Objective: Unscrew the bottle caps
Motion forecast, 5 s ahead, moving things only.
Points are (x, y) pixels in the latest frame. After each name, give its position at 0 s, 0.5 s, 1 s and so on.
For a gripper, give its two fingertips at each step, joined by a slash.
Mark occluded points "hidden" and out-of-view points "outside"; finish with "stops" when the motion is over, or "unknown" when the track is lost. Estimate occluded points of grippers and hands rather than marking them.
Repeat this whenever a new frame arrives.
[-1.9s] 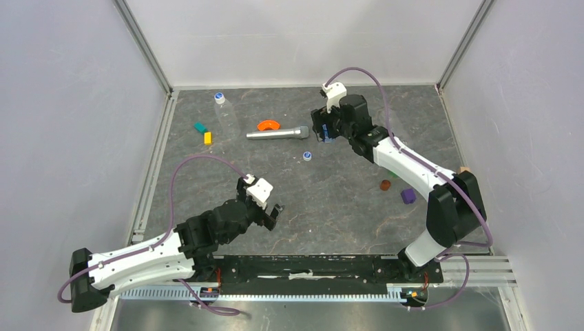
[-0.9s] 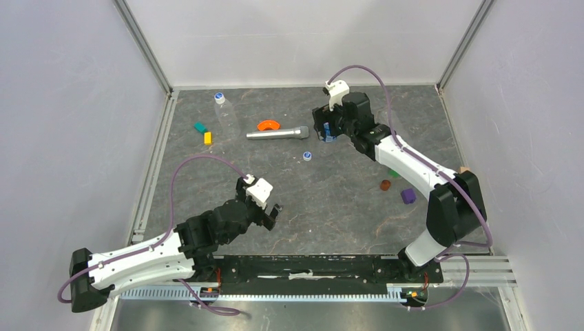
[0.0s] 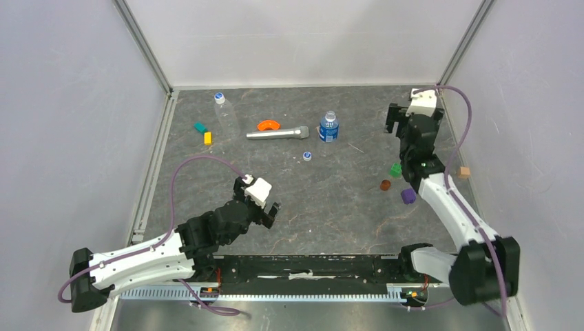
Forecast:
clear plastic bottle with white cap: (396, 131) (396, 131) (396, 131) (396, 129) (391, 124) (361, 153) (327, 193) (321, 216) (318, 217) (311, 214) (302, 196)
robot's left gripper: (257, 186)/(279, 202) (258, 187)/(280, 204) (258, 187)/(280, 204) (258, 188)/(281, 204) (258, 189)/(280, 204) (263, 186)/(285, 202) (268, 178)/(290, 197) (293, 200)/(305, 225) (301, 212)/(309, 232) (298, 208)/(305, 223) (281, 195)/(292, 208)
robot's right gripper: (397, 114)/(426, 117) (399, 127)/(421, 130) (390, 132)/(410, 135) (391, 134)/(403, 135) (390, 125)/(403, 125) (356, 164)/(363, 154) (328, 204)/(331, 190) (321, 225)/(320, 209) (320, 225)/(319, 209) (317, 220)/(317, 194) (323, 172)/(342, 154)

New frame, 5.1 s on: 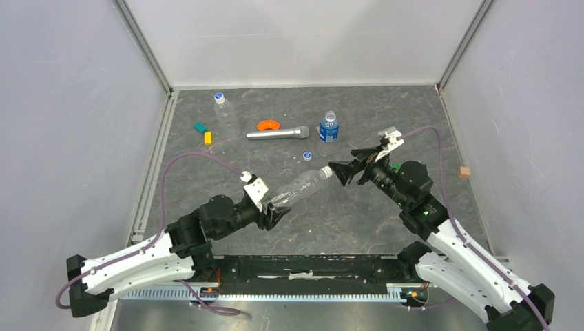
clear plastic bottle with white cap: (299, 189) (300, 189) (302, 191) (304, 193) (305, 193) (305, 193) (301, 195) (294, 201) (290, 210) stops
robot's left gripper: (280, 193)/(290, 207) (283, 193)/(293, 208) (285, 192)/(295, 207) (283, 193)/(299, 216) (290, 194)/(306, 215) (296, 191)/(310, 205) (299, 194)/(306, 202) (289, 200)/(296, 209) (289, 210)/(293, 221) stops
robot's right gripper: (330, 162)/(350, 151) (325, 170)/(331, 169) (327, 166)/(327, 166) (323, 167)/(325, 165) (315, 175)/(318, 172) (313, 174)/(317, 173) (313, 174)/(318, 174) (320, 168)/(331, 164) (320, 190)/(324, 179) (315, 206)/(316, 197) (316, 207)/(316, 201)

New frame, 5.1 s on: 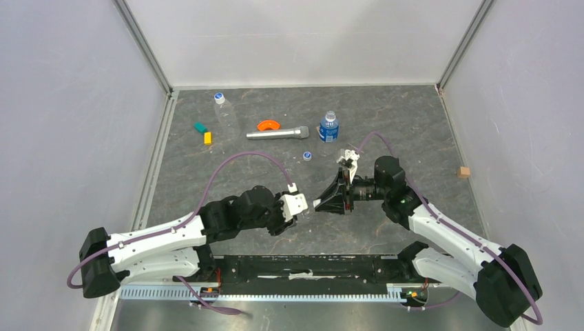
robot's right gripper: (316, 207)/(316, 201) (316, 207)/(316, 201) (317, 209)/(317, 202) (318, 209)/(317, 203) (320, 217)/(319, 208) (320, 217)/(319, 208) (321, 208)/(324, 188) (315, 201)/(317, 192) (314, 200)/(316, 193) (314, 199)/(315, 195) (321, 211)/(320, 203)

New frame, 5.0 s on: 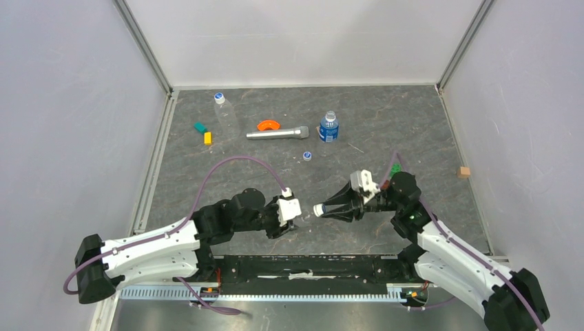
robot's left gripper: (295, 215)/(298, 227) (296, 216)/(298, 228) (291, 205)/(295, 217) (288, 202)/(293, 213) (288, 202)/(293, 213) (286, 203)/(291, 215) (287, 204)/(292, 215) (287, 205)/(292, 216) (290, 212)/(294, 224) stops
robot's right gripper: (321, 212)/(321, 204) (324, 214)/(324, 198) (326, 199)/(333, 184) (322, 189)/(330, 180) (319, 191)/(326, 184) (318, 189)/(324, 183) (314, 196)/(317, 191) (313, 196)/(314, 196) (315, 204)/(315, 202) (318, 210)/(318, 206) (319, 213)/(319, 196)

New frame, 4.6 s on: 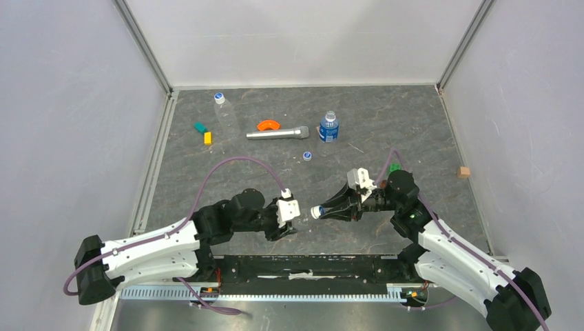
clear plastic bottle with white cap: (288, 219) (287, 212) (287, 208) (287, 208) (287, 215) (287, 222) (286, 211) (285, 206) (286, 207) (286, 212) (288, 214)
robot's left gripper: (295, 219)/(297, 231) (292, 209)/(296, 221) (288, 204)/(293, 215) (288, 205)/(293, 217) (291, 214)/(294, 226) (294, 224)/(296, 236) (288, 205)/(293, 216) (286, 203)/(292, 214) (287, 204)/(292, 215) (292, 212)/(295, 224) (295, 211)/(299, 223)
robot's right gripper: (320, 211)/(319, 207) (319, 207)/(321, 190) (316, 203)/(319, 192) (312, 198)/(314, 194) (314, 208)/(314, 203) (318, 219)/(316, 210) (320, 213)/(323, 198) (315, 195)/(320, 187) (312, 190)/(312, 189) (313, 195)/(313, 195) (317, 194)/(321, 182)

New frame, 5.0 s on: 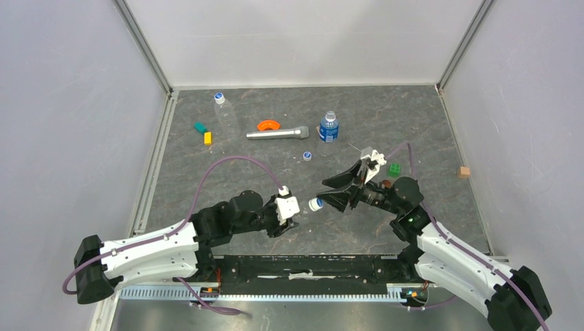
robot's left gripper: (295, 211)/(298, 223) (291, 207)/(296, 219) (292, 208)/(296, 219) (295, 224)/(297, 236) (285, 200)/(291, 211) (287, 202)/(292, 213) (289, 204)/(294, 215) (290, 208)/(295, 220) (295, 224)/(297, 236) (293, 208)/(297, 220) (290, 203)/(295, 214)
robot's right gripper: (317, 194)/(322, 182) (312, 199)/(316, 188) (312, 201)/(313, 196) (315, 219)/(313, 209) (318, 207)/(323, 187) (314, 192)/(321, 183) (311, 191)/(313, 187) (311, 199)/(312, 194) (315, 216)/(313, 205) (320, 212)/(323, 192) (314, 195)/(319, 184)

